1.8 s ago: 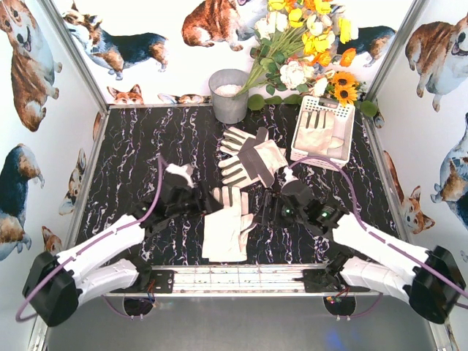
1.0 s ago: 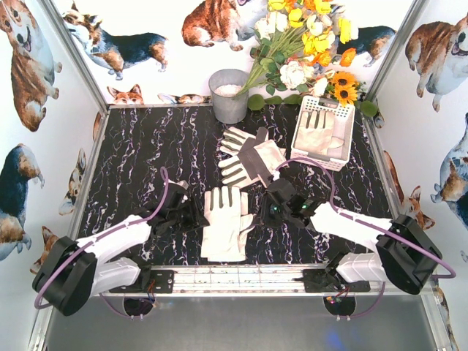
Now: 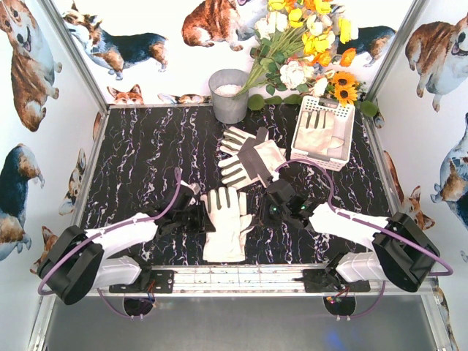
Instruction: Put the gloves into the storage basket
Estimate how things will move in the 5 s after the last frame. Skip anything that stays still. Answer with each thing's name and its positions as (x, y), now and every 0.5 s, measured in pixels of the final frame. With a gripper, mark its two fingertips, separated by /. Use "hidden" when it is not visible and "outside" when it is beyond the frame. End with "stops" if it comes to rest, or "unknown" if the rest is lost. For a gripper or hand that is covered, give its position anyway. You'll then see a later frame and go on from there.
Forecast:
cream work glove: (224, 224) (226, 223) (226, 223) (226, 223) (225, 223) (229, 225) (232, 226) (235, 226) (238, 226) (241, 227) (243, 229)
cream work glove with grey band: (229, 225) (230, 224) (230, 224) (230, 224) (230, 224) (235, 226) (240, 229) (244, 229) (246, 229) stops
right gripper: (252, 222)/(259, 227) (253, 219)/(264, 225) (250, 220)/(258, 225) (248, 221)/(254, 224) (249, 218)/(252, 220) (252, 218)/(255, 220) (255, 219)/(258, 221) (256, 217)/(258, 220) (258, 217)/(261, 220) (264, 220)/(268, 224) (270, 224)/(275, 227)

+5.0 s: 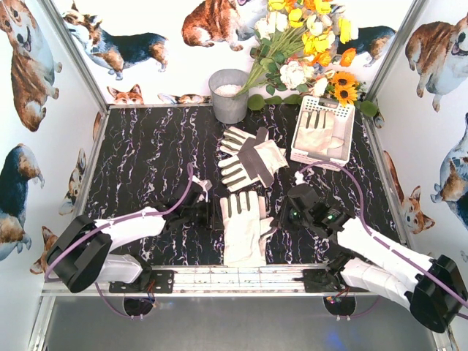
cream work glove: (244, 229) (248, 229) (249, 229) (249, 229) (246, 229) (247, 229) (249, 228) (247, 224) (253, 219) (251, 213) (253, 211)
cream work glove with grey band: (248, 230) (252, 229) (252, 229) (252, 229) (249, 229) (250, 229) (251, 228) (251, 225) (256, 221) (255, 215) (257, 212)
left gripper: (224, 227)/(222, 230) (244, 230)/(240, 233) (252, 231)/(248, 233) (252, 223)/(244, 228) (231, 226)/(227, 230) (226, 227)/(223, 230) (228, 230)/(225, 233) (230, 230)/(227, 233) (230, 219)/(228, 222) (230, 214)/(228, 217) (244, 217)/(236, 226)
right gripper: (270, 224)/(275, 227) (275, 226)/(280, 229) (271, 220)/(285, 228) (265, 225)/(283, 231) (261, 230)/(275, 232) (264, 230)/(272, 232) (266, 229)/(270, 232) (263, 223)/(266, 226) (259, 214)/(262, 217) (257, 207)/(260, 209) (259, 203)/(262, 206)

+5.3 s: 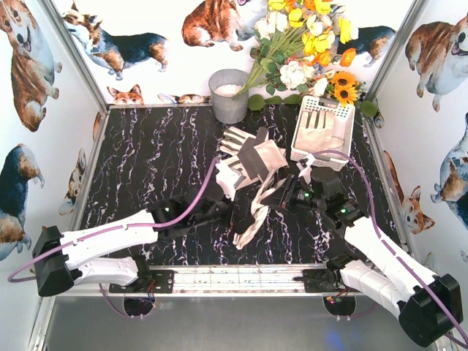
cream work glove: (254, 209) (256, 209) (258, 209) (259, 208) (258, 208) (257, 208) (258, 208) (259, 209) (261, 211) (273, 204) (297, 180)
cream work glove with grey band: (258, 211) (260, 211) (262, 211) (263, 211) (263, 211) (263, 211) (263, 211) (263, 211) (265, 212) (278, 205) (303, 181)
left gripper: (254, 219)/(242, 233) (272, 224)/(256, 242) (275, 230)/(260, 244) (273, 232)/(259, 243) (271, 233)/(259, 243) (271, 233)/(259, 243) (271, 233)/(259, 243) (270, 233)/(257, 244) (268, 233)/(256, 244) (259, 224)/(249, 237) (224, 193)/(217, 210)
right gripper: (260, 201)/(263, 204) (262, 202)/(265, 205) (264, 202)/(268, 205) (263, 200)/(275, 210) (263, 201)/(283, 220) (261, 202)/(282, 223) (261, 201)/(277, 219) (263, 202)/(274, 213) (268, 202)/(273, 209) (279, 199)/(282, 203) (297, 180)/(300, 184)

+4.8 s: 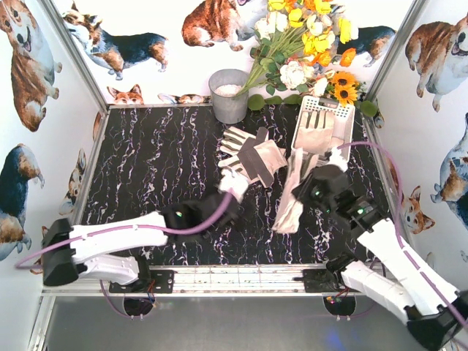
cream work glove: (291, 192) (307, 159) (315, 139) (319, 126) (317, 125) (315, 127) (310, 127) (310, 129) stops
cream work glove with grey band: (298, 192) (314, 159) (321, 140) (324, 128) (323, 127) (320, 128) (315, 128) (315, 131) (316, 133) stops
left gripper: (242, 208)/(234, 224) (189, 166)/(185, 185) (164, 168)/(162, 185) (154, 170)/(152, 185) (156, 170)/(154, 184) (156, 171)/(154, 185) (156, 171)/(154, 186) (156, 171)/(154, 186) (156, 171)/(154, 186) (160, 170)/(158, 185) (166, 170)/(165, 185)
right gripper: (292, 192)/(295, 195) (307, 158)/(310, 162) (318, 136)/(321, 139) (323, 119)/(326, 122) (323, 116)/(326, 119) (320, 117)/(323, 120) (312, 118)/(315, 121) (316, 128)/(319, 131) (317, 135)/(322, 137) (320, 133)/(335, 139) (320, 145)/(338, 154)

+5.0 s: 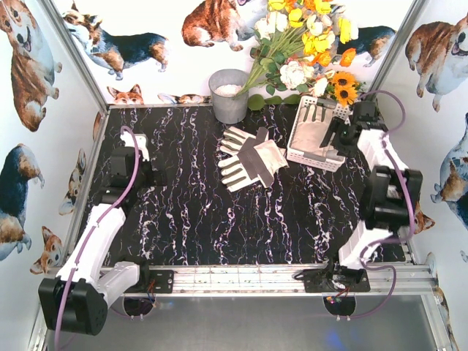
cream work glove with grey band: (253, 165) (253, 165) (253, 165) (253, 165) (251, 166) (248, 167) (244, 192) (245, 218) (237, 223) (229, 222) (226, 220)
left gripper: (166, 170)/(165, 185) (215, 174)/(213, 187) (268, 159)/(265, 183) (290, 160)/(281, 181) (291, 163)/(282, 177) (283, 167)/(279, 173) (270, 197)/(266, 203) (262, 228)/(258, 232) (254, 237)/(251, 241) (249, 238)/(245, 242) (238, 229)/(234, 234)
right gripper: (320, 146)/(338, 155) (322, 148)/(336, 157) (314, 166)/(330, 177) (308, 179)/(324, 191) (305, 184)/(321, 196) (303, 186)/(319, 198) (293, 192)/(308, 203) (280, 200)/(295, 208) (268, 209)/(279, 214) (260, 216)/(269, 220) (250, 229)/(259, 231)

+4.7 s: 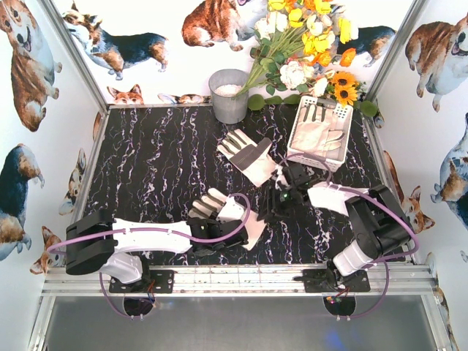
cream work glove with grey band: (227, 222) (226, 219) (226, 219) (226, 219) (220, 220) (208, 223) stops
cream work glove with grey band: (249, 157) (249, 157) (249, 157) (249, 157) (249, 157) (249, 157) (249, 157) (251, 157) (253, 157) (252, 175) (254, 208)
left gripper: (247, 238)/(244, 243) (230, 222)/(226, 227) (230, 219)/(226, 226) (230, 219)/(227, 226) (223, 223)/(219, 229) (212, 220)/(208, 229) (221, 182)/(216, 196) (226, 164)/(222, 174) (230, 153)/(228, 159) (231, 164)/(229, 168) (238, 192)/(235, 195)
right gripper: (257, 219)/(266, 222) (244, 237)/(252, 239) (244, 228)/(253, 231) (245, 225)/(253, 227) (241, 229)/(250, 231) (236, 228)/(248, 231) (259, 209)/(273, 214) (270, 204)/(285, 210) (275, 204)/(290, 211) (280, 200)/(296, 207) (282, 209)/(298, 216)

